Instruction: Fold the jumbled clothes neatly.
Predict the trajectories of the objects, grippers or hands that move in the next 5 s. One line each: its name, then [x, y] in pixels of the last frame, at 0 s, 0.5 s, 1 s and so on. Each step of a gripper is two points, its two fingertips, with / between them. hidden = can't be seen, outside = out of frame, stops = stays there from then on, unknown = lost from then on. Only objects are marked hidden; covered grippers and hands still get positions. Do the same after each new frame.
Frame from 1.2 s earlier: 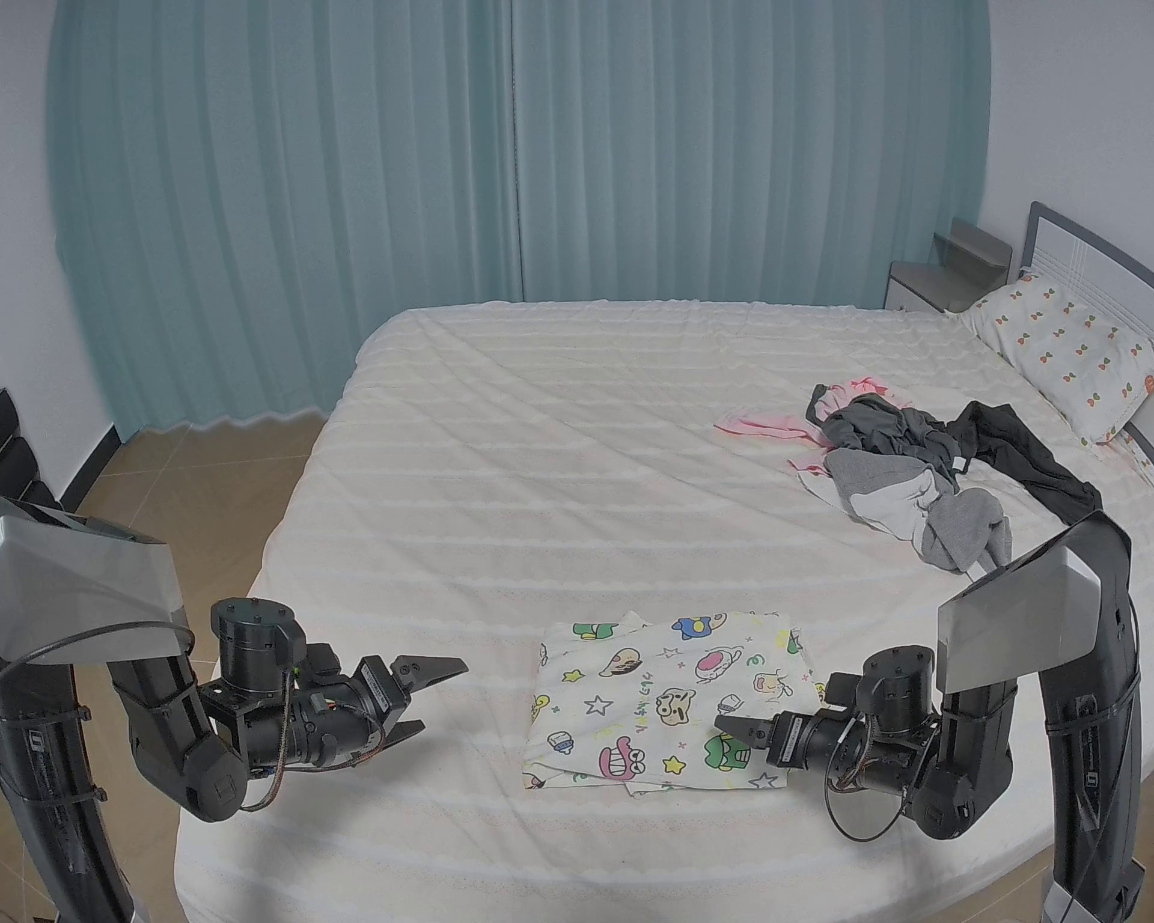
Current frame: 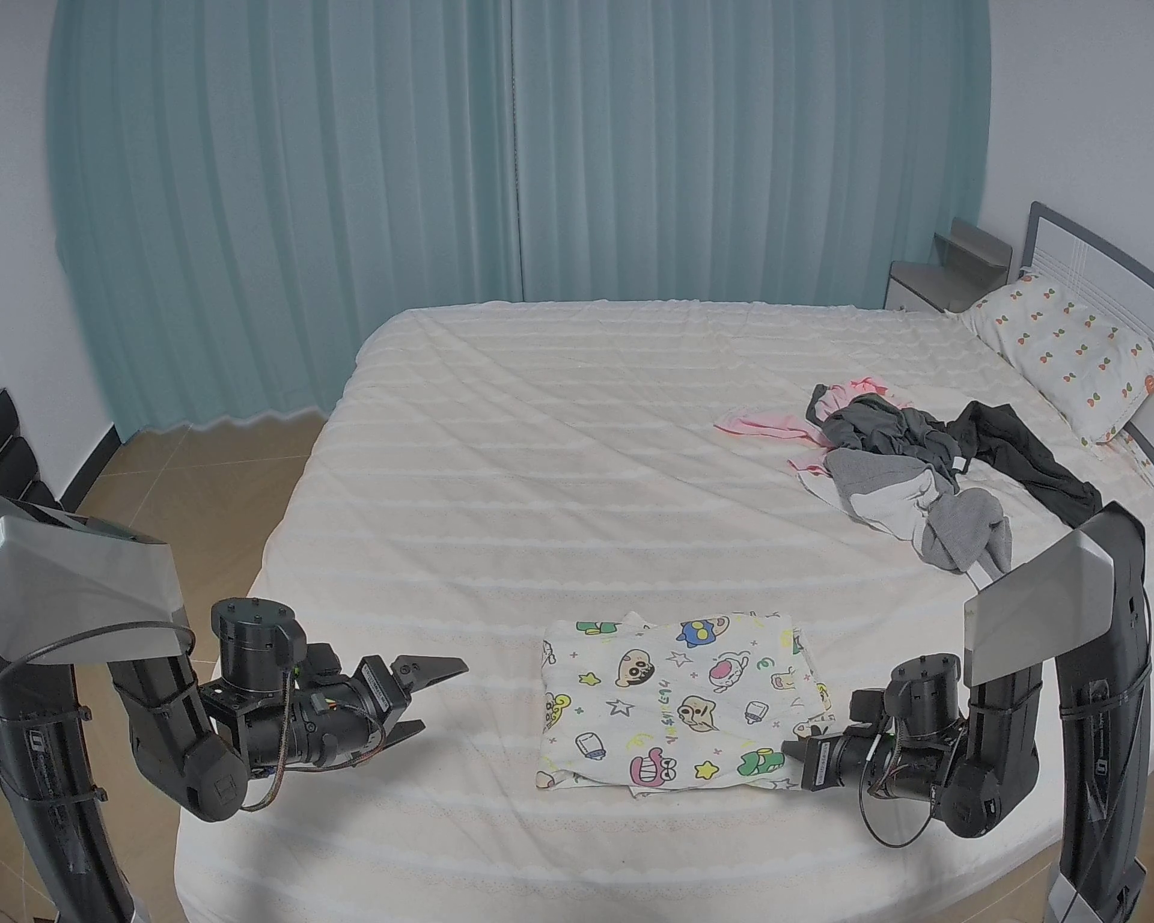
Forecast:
robot's left gripper: [421, 723]/[462, 668] [422, 723]/[463, 669] [421, 707]/[473, 666] [459, 694]/[523, 668] [525, 692]/[593, 676] [553, 694]/[623, 684] [594, 691]/[605, 689] [594, 691]/[599, 691] [587, 675]/[592, 674] [588, 679]/[593, 678] [604, 688]/[610, 687]
robot's right gripper: [789, 743]/[792, 743] [793, 742]/[800, 741] [774, 722]/[836, 713] [790, 702]/[849, 699] [776, 697]/[832, 703] [753, 708]/[804, 712] [747, 699]/[781, 698] [765, 678]/[767, 678] [751, 683]/[754, 683] [755, 668]/[757, 669] [771, 662]/[774, 663]

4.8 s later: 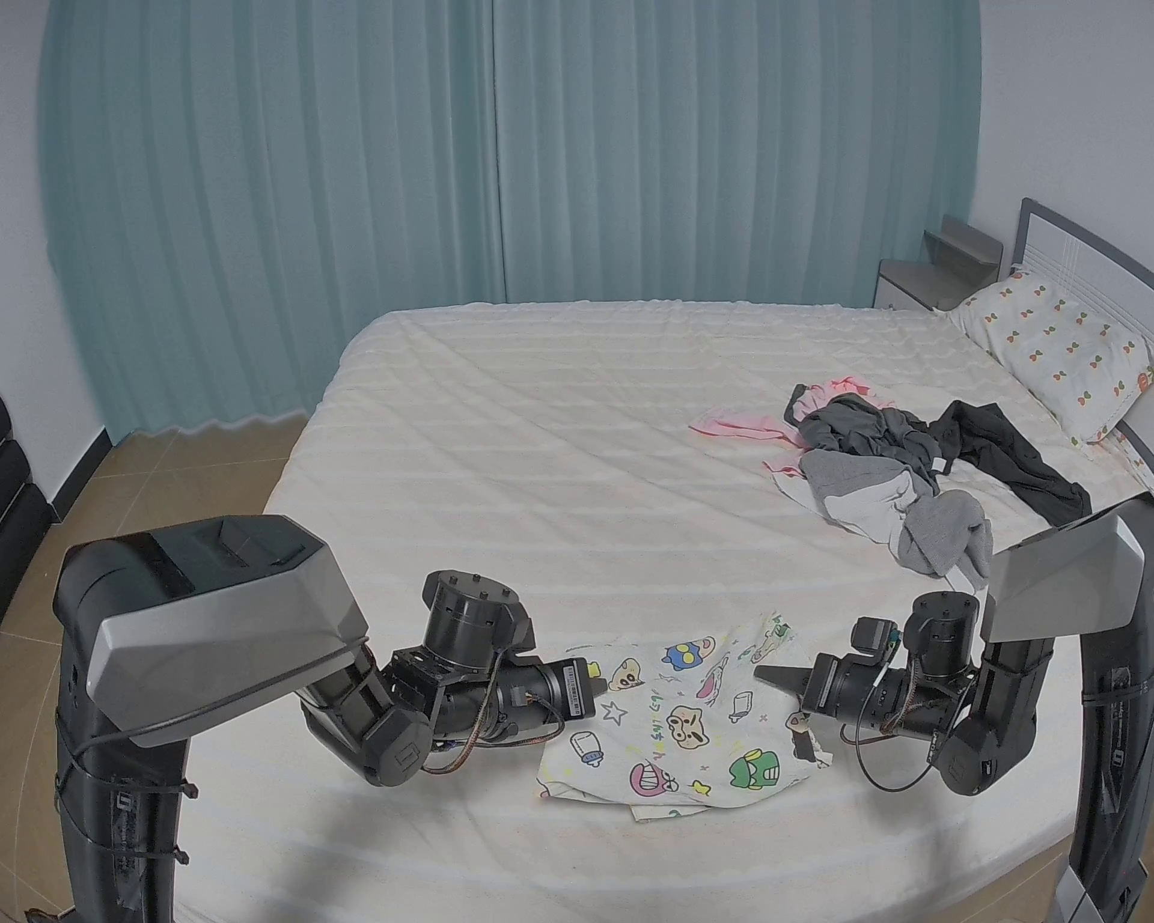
white cartoon-print garment: [678, 717] [703, 719] [716, 719] [720, 721] [716, 730] [706, 747] [701, 758] stops
robot's left gripper: [596, 686]/[601, 685] [620, 692]/[626, 691] [632, 695]/[637, 694] [637, 697]/[643, 696] [634, 704]/[640, 703] [618, 730]/[624, 729] [572, 752]/[646, 742] [502, 709]/[584, 690] [383, 568]/[468, 526] [238, 560]/[325, 518] [45, 623]/[119, 608]
robot's right gripper: [761, 667]/[763, 668] [781, 655]/[783, 656] [787, 649]/[789, 650] [788, 651]/[790, 652] [788, 662]/[790, 663] [786, 695]/[788, 696] [778, 731]/[820, 729] [849, 686]/[902, 696] [969, 572]/[1017, 588] [1044, 647]/[1089, 645] [1109, 743]/outside

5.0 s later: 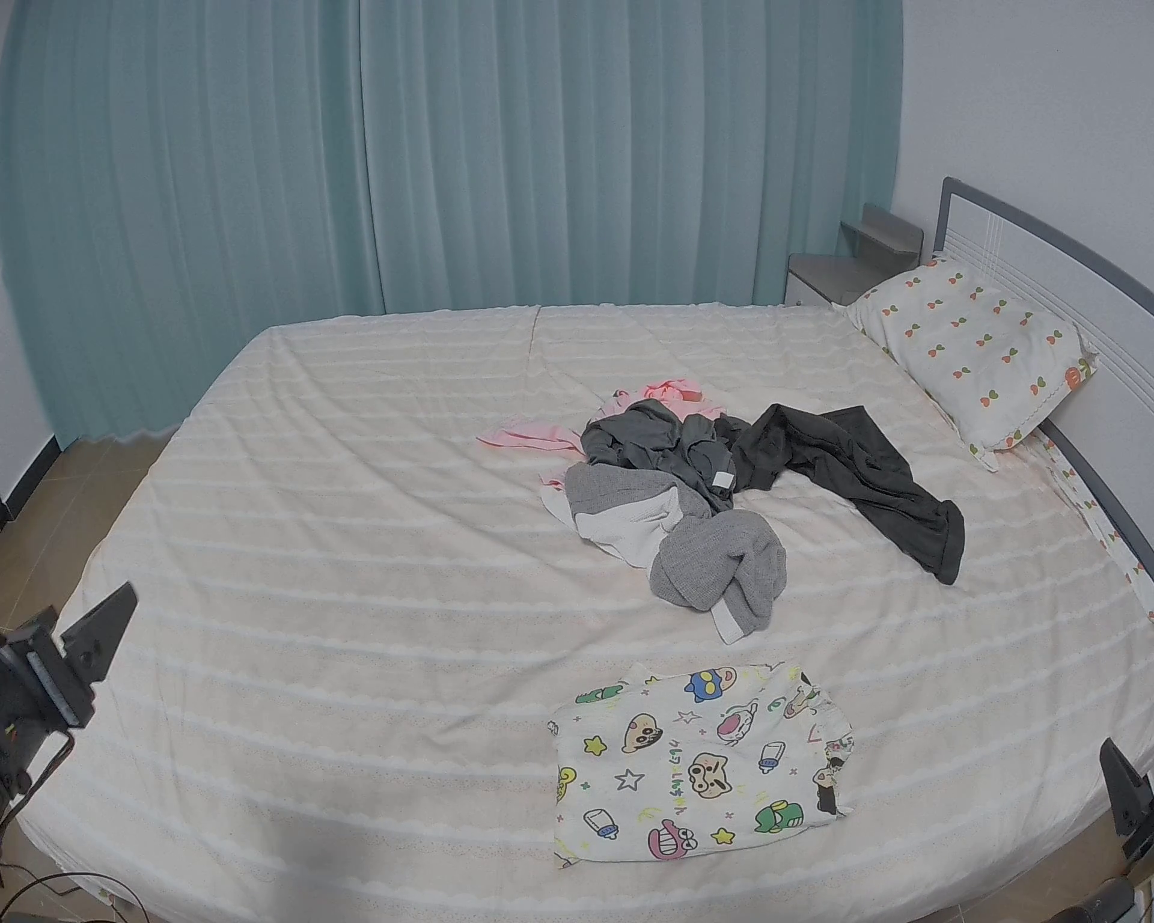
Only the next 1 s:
robot's left gripper: [45, 623]/[119, 608] outside/[24, 672] outside/[50, 751]
robot's right gripper: [1109, 743]/outside [1052, 802]/[1124, 737] [1042, 820]/[1112, 747]

